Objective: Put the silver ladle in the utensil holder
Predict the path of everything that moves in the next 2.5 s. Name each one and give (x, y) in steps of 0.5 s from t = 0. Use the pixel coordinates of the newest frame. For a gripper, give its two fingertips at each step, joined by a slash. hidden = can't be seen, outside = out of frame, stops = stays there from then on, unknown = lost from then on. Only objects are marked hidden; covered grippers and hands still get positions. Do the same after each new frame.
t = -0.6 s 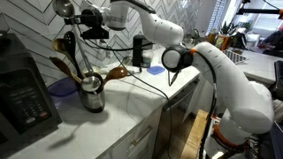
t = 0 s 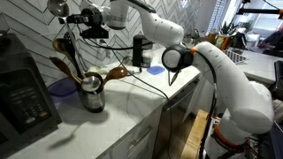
silver ladle: (69, 32) (67, 35) (65, 43) (65, 52) (67, 58) (70, 63)
glossy brown wooden spoon: (110, 79) (110, 79) (110, 79) (110, 79) (107, 79) (101, 80)
light wooden spoon: (69, 59) (69, 59) (69, 58) (70, 59) (73, 60) (76, 61)
short steel scoop: (91, 86) (91, 86) (91, 86) (91, 86) (86, 86) (77, 86)
gripper: (60, 22)/(77, 22) (57, 24)/(77, 23) (52, 30)/(70, 29) (53, 39)/(68, 37) (56, 53)/(68, 49) (64, 54)/(73, 51)

